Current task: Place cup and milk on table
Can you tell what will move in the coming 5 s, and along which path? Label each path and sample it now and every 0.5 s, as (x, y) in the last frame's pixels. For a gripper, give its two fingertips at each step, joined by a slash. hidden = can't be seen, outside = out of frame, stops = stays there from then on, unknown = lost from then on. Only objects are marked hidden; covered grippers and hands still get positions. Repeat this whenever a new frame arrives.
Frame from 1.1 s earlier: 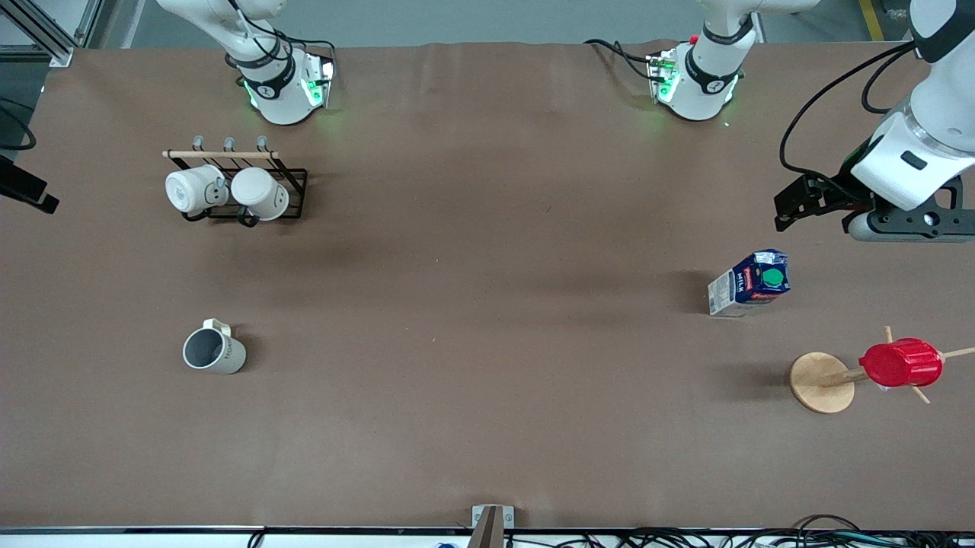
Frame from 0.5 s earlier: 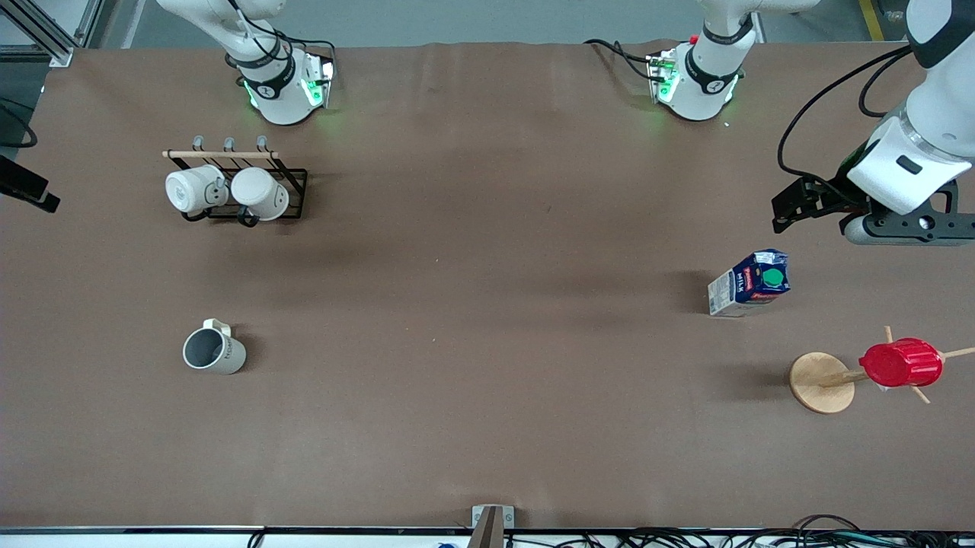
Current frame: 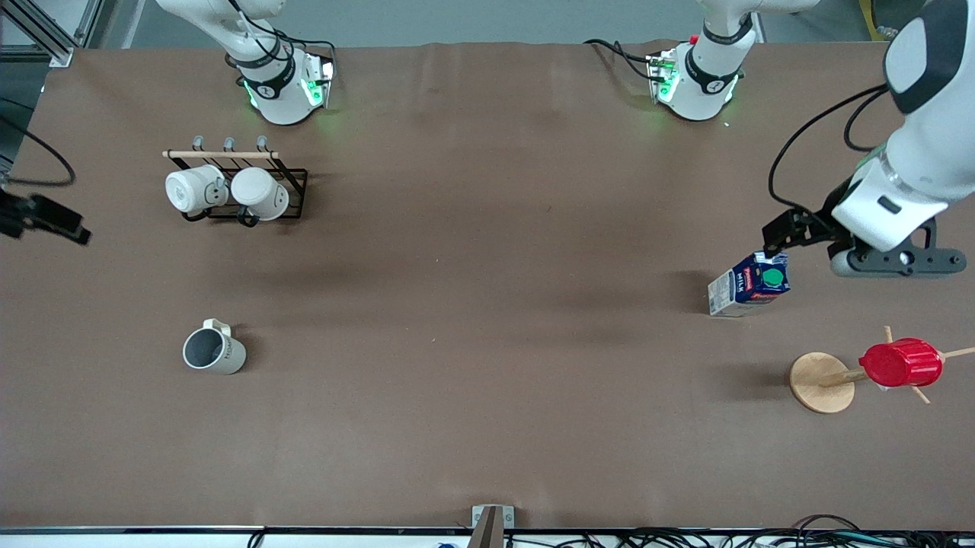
grey mug: (215, 349) (215, 349) (215, 349) (216, 349) (219, 349) (303, 330) (402, 307) (467, 293) (486, 291) stops
blue and white milk carton: (748, 285) (748, 285) (748, 285) (748, 285) (748, 285) (751, 289) (754, 294) (742, 306) (705, 323) (634, 309) (562, 295)
robot's left gripper: (769, 253)/(828, 254) (778, 296)/(833, 294) (756, 291)/(806, 290) (755, 294)/(802, 292) (746, 288)/(792, 286) (749, 285)/(779, 283) (759, 286)/(779, 286) (769, 302)/(791, 303) (716, 314)/(740, 317) (617, 299)/(639, 300) (552, 281)/(573, 284)
robot's right gripper: (22, 231)/(84, 237) (127, 323)/(176, 320) (162, 350)/(207, 344) (182, 353)/(205, 350) (196, 355)/(198, 354) (258, 336)/(260, 337) (396, 295)/(398, 296) (455, 287)/(457, 287) (469, 285)/(471, 286) (458, 283)/(483, 294) (323, 283)/(369, 306)

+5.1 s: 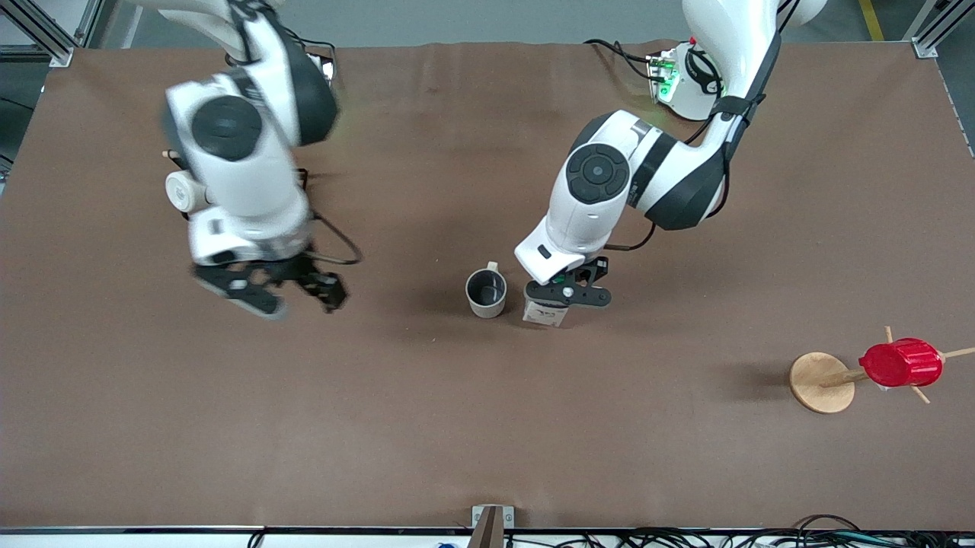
robot's left gripper: (547, 279)/(568, 281) (540, 277)/(560, 279) (537, 276)/(557, 278) (532, 275)/(554, 277) (522, 277)/(569, 280) (595, 288)/(649, 287) (692, 260)/(750, 260) (765, 257)/(824, 254) (778, 258)/(837, 256) (791, 242)/(853, 240) (785, 222)/(847, 221)
robot's right gripper: (282, 283)/(329, 307) (88, 238)/(147, 254) (12, 187)/(79, 192) (23, 191)/(90, 195) (24, 191)/(90, 194) (25, 191)/(91, 194) (25, 191)/(92, 194) stops

